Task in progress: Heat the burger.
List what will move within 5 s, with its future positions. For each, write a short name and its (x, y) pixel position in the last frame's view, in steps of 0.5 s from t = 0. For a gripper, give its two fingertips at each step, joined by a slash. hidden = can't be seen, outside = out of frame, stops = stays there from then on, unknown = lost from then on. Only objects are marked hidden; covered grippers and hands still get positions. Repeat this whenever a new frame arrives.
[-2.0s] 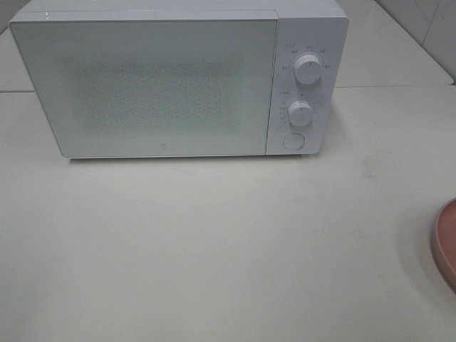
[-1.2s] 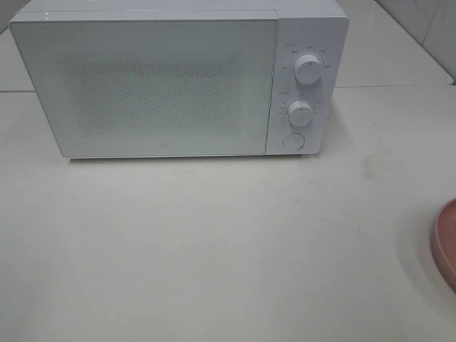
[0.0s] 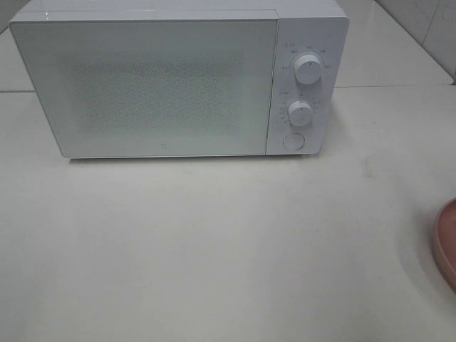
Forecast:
black robot gripper: outside outside (436, 96)/(442, 96) (404, 123)/(409, 123) (368, 148)/(373, 148) (329, 143)/(334, 143) (323, 139)/(328, 140) (323, 144)/(326, 148) (324, 155)/(324, 159) (309, 157)/(309, 161) (304, 146)/(304, 150)

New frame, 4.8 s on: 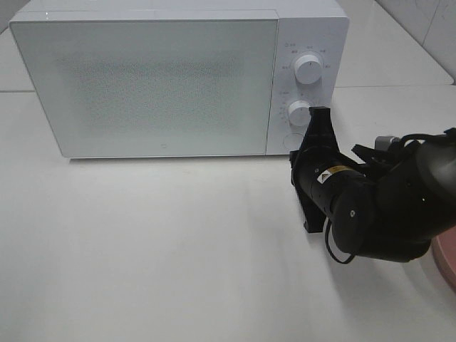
white microwave door: (152, 87) (152, 87) (152, 87) (152, 87) (152, 87) (127, 121) (106, 150) (102, 152) stops
black robot gripper: (308, 148)/(308, 152) (299, 143)/(299, 147) (297, 140)/(297, 144) (294, 140)/(294, 145) (293, 140)/(293, 144) (292, 139)/(292, 144) (291, 139)/(291, 143) (293, 136)/(293, 140) (298, 137)/(299, 141) (306, 147)/(308, 151) (320, 163)/(326, 164)

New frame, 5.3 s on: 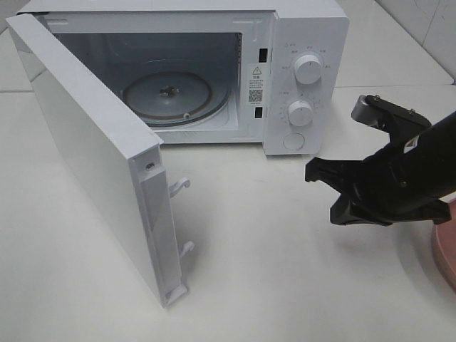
pink plate: (455, 249) (455, 249) (455, 249) (455, 249) (455, 249) (455, 249) (455, 249) (455, 249) (455, 248) (455, 239) hidden
black robot gripper: (341, 196)/(356, 191) (419, 249)/(455, 235) (409, 256)/(455, 244) (409, 262)/(455, 250) (405, 273)/(455, 259) (402, 283)/(455, 268) (409, 284)/(455, 269) (430, 282)/(454, 270) (443, 278)/(450, 269) (450, 269)/(454, 260) (452, 252)/(455, 242)

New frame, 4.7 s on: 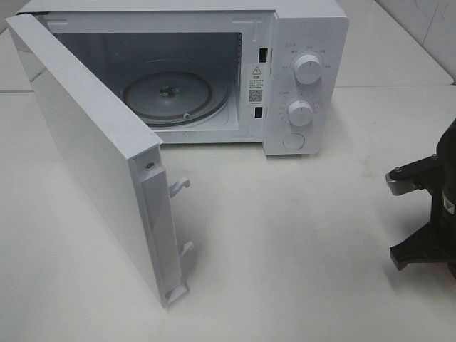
pink plate: (455, 235) hidden hidden (455, 188) (455, 196) (446, 196) (398, 189) (362, 187) (331, 192) (297, 187) (261, 174)
burger: hidden hidden hidden hidden hidden (445, 153) (394, 144) (352, 144) (317, 153) (282, 151) (247, 141)
black robot gripper: (453, 265)/(455, 256) (451, 242)/(454, 233) (449, 221)/(453, 210) (449, 207)/(455, 194) outside outside (449, 167)/(450, 150) (417, 162)/(418, 145) (388, 165)/(388, 149) (351, 159)/(350, 143) (310, 147)/(309, 132)

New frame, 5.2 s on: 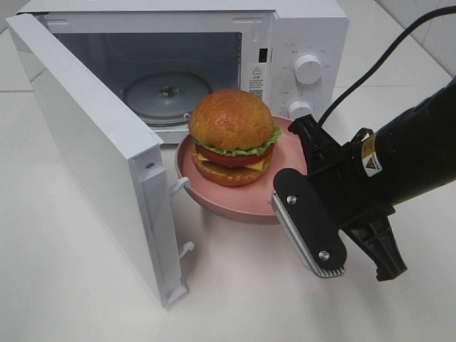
pink plate: (247, 170) (218, 148) (201, 137) (189, 133) (179, 124) (173, 117) (171, 108) (171, 99) (170, 97) (171, 91) (172, 87)
burger: (232, 138) (206, 118) (191, 109) (174, 107) (165, 103) (159, 96) (158, 80) (160, 69) (158, 68) (159, 66) (160, 65)
black robot gripper: (294, 143)/(292, 127) (259, 121)/(257, 107) (241, 108)/(239, 95) (223, 104)/(221, 91) (212, 99)/(209, 86) (204, 93)/(201, 81) (199, 85)/(197, 73) (198, 78)/(195, 67) (195, 76)/(193, 66) (196, 75)/(194, 62) (197, 83)/(194, 54)

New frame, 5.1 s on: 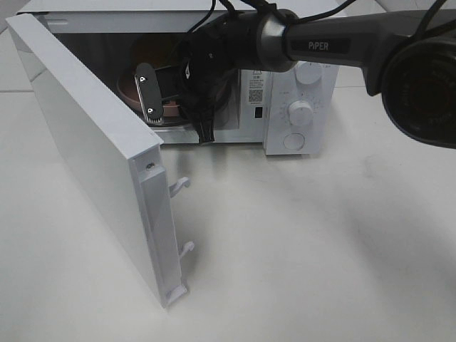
black robot gripper: (197, 85)/(195, 53) (198, 103)/(195, 47) (202, 128)/(203, 51) (214, 143)/(219, 48) (239, 146)/(254, 47) (261, 152)/(280, 62) (290, 161)/(313, 79) (348, 180)/(374, 98) (407, 200)/(435, 117) outside outside

